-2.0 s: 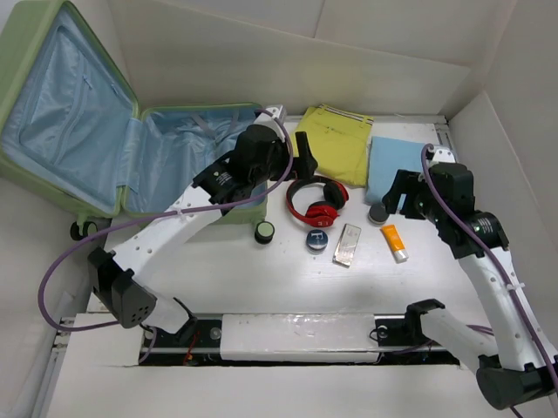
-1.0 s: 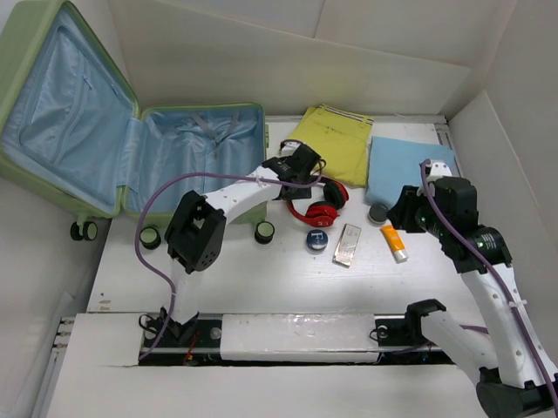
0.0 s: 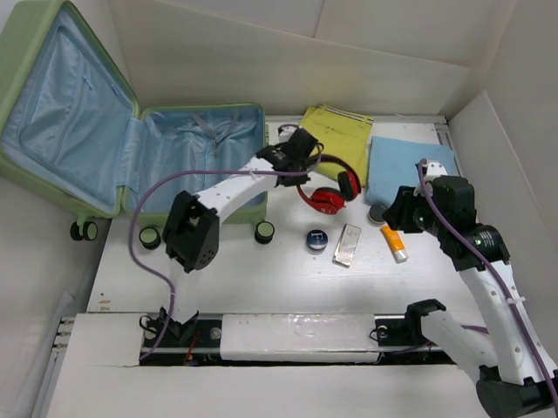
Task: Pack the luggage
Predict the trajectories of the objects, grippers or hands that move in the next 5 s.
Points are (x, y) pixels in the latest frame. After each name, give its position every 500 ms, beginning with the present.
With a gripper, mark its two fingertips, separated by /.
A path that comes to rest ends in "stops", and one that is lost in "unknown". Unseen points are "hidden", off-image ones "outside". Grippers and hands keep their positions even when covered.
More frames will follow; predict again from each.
red and black headphones: (329, 185) (229, 135) (206, 174) (198, 184) stops
round navy compact: (316, 240) (316, 240) (316, 240) (316, 240) hidden (236, 165) (244, 174) (248, 178) stops
silver rectangular makeup case: (347, 245) (347, 245) (347, 245) (347, 245) (347, 245) (347, 245) (347, 245) (347, 245) (347, 245) (348, 244) (328, 220)
robot's left gripper: (296, 181)/(299, 180) (189, 157)/(191, 155) (177, 189)/(182, 185) (172, 179)/(189, 163) (178, 159)/(198, 144) (188, 162)/(208, 149) (206, 159)/(229, 150) (327, 218)/(358, 229) (329, 237)/(357, 249) (343, 242)/(355, 247) (319, 216)/(334, 219)
robot's right gripper: (384, 214)/(394, 214) (367, 220)/(384, 219) (319, 243)/(343, 235) (310, 244)/(332, 237) (308, 234)/(327, 229) (245, 165)/(264, 160) (269, 154)/(291, 151) (402, 179)/(406, 181) (399, 195)/(418, 200) (393, 202)/(412, 205) (391, 203)/(409, 205)

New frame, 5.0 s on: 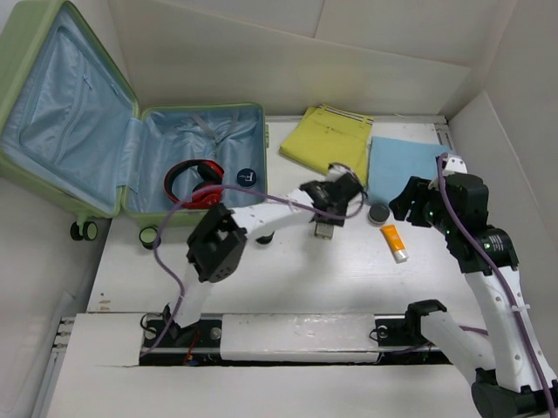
silver rectangular makeup case: (327, 219) (225, 153) (221, 172) (232, 179) stops
small jar with dark gray lid: (378, 214) (378, 214) (378, 214) (378, 214) (370, 214) (323, 192) (257, 194) (241, 202) stops
robot's left gripper: (319, 215)/(334, 219) (219, 154)/(233, 148) (209, 171)/(233, 161) (242, 157)/(272, 151) (248, 170)/(278, 165) (246, 158)/(277, 153) (235, 153)/(266, 150) (337, 197)/(371, 210) (372, 230)/(403, 243) (382, 240)/(410, 247) (377, 240)/(386, 242)
robot's right gripper: (391, 203)/(409, 205) (382, 210)/(400, 211) (372, 214)/(398, 220) (369, 210)/(392, 217) (366, 206)/(383, 212) (330, 194)/(348, 198) (238, 168)/(259, 169) (374, 152)/(381, 156) (427, 172)/(441, 179) (391, 197)/(403, 199) (386, 200)/(399, 201)

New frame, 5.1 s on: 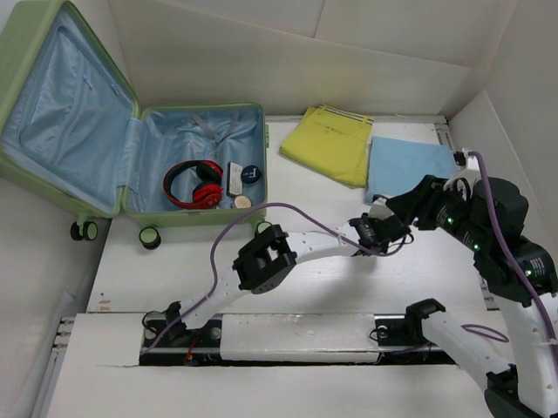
folded light blue garment: (410, 176) (410, 176) (410, 176) (410, 176) (410, 176) (410, 176) (410, 176) (410, 176) (404, 182) (386, 200) (385, 204)
robot's left gripper: (366, 240)/(377, 243) (350, 238)/(354, 239) (253, 149)/(257, 148) (202, 164)/(229, 153) (278, 170)/(308, 169) (294, 203)/(322, 208) (293, 208)/(320, 215) (296, 212)/(322, 219) (298, 215)/(324, 222) (299, 212)/(326, 216) (310, 229)/(338, 227)
robot's right gripper: (387, 199)/(400, 200) (389, 193)/(403, 194) (380, 184)/(394, 186) (370, 186)/(390, 190) (399, 177)/(418, 190) (404, 186)/(412, 206) (389, 184)/(390, 204) (388, 194)/(389, 206) (384, 202)/(384, 202) (348, 221)/(351, 228) (373, 200)/(386, 217)

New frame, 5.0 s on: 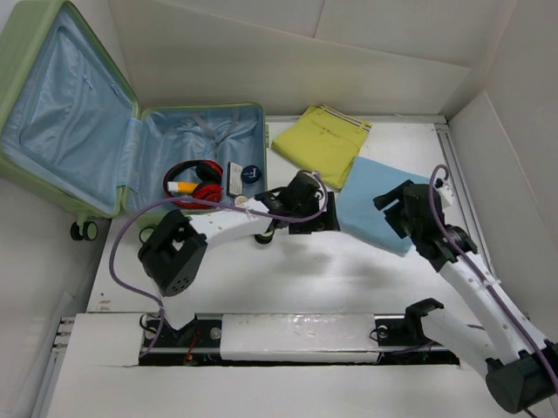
folded light blue garment: (385, 205) (387, 204) (389, 203) (385, 206) (371, 219) (372, 217) (366, 206) (301, 175) (228, 157) (199, 164) (198, 165)
robot's left gripper: (312, 231)/(340, 229) (336, 238)/(361, 225) (357, 230)/(372, 215) (355, 226)/(358, 224) (317, 245)/(340, 233) (337, 241)/(347, 234) (338, 223)/(340, 222) (252, 136)/(255, 134) (170, 141)/(172, 139) (168, 136)/(190, 116) (315, 151)/(339, 137)
robot's right gripper: (376, 199)/(389, 216) (384, 216)/(403, 225) (383, 227)/(403, 230) (383, 233)/(403, 232) (378, 231)/(398, 230) (382, 228)/(403, 227) (396, 215)/(419, 215) (397, 208)/(422, 209) (395, 207)/(419, 208) (389, 210)/(415, 211) (396, 212)/(411, 213)

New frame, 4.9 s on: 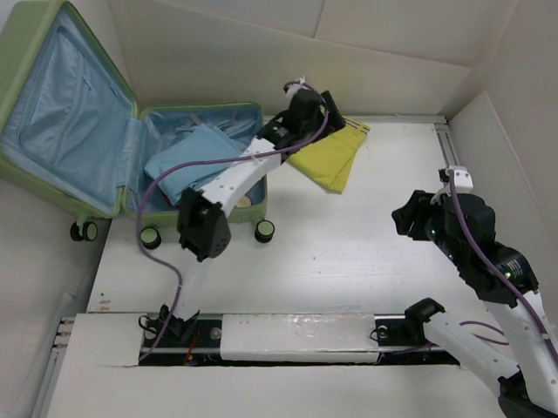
folded yellow shorts: (321, 146) (321, 146) (321, 146) (324, 145) (316, 140) (255, 149) (207, 158) (201, 161) stops
robot's left gripper: (315, 133)/(341, 120) (296, 174)/(313, 156) (296, 170)/(306, 157) (304, 161)/(306, 159) (297, 125)/(300, 124) (183, 137)/(185, 135) (161, 149)/(163, 147) (138, 132)/(156, 110) (80, 192)/(93, 162) (30, 198)/(41, 165) (25, 175)/(33, 154)
robot's right gripper: (394, 211)/(410, 212) (395, 220)/(416, 220) (397, 225)/(418, 224) (399, 223)/(419, 222) (386, 212)/(406, 210) (380, 208)/(399, 206) (376, 209)/(395, 207) (375, 219)/(382, 218) (370, 239)/(372, 237) (357, 255)/(367, 244) (353, 254)/(363, 243)

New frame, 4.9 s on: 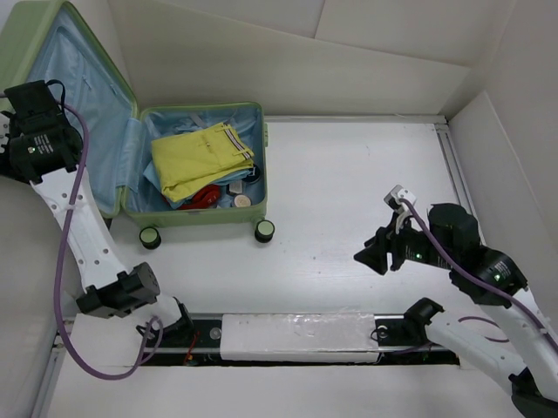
green suitcase with blue lining: (131, 129) (131, 129) (137, 128) (158, 131) (179, 145) (189, 156) (189, 156) (191, 156) (203, 158) (251, 173) (274, 179)
robot's left gripper: (23, 178)/(32, 153) (18, 178)/(21, 169) (77, 155)/(79, 151) (178, 151)/(184, 149) (268, 170)/(290, 169) (240, 82)/(262, 75) (108, 107)/(114, 86) (119, 143)/(124, 125) (136, 151)/(143, 135) (193, 158)/(200, 148) (205, 175)/(210, 171)
robot's right gripper: (353, 255)/(363, 244) (353, 252)/(363, 242) (349, 250)/(360, 240) (337, 242)/(347, 234) (334, 231)/(346, 224) (344, 216)/(344, 216) (319, 183)/(319, 183) (259, 158)/(280, 154) (259, 162)/(274, 161) (313, 183)/(334, 184) (386, 156)/(387, 156)

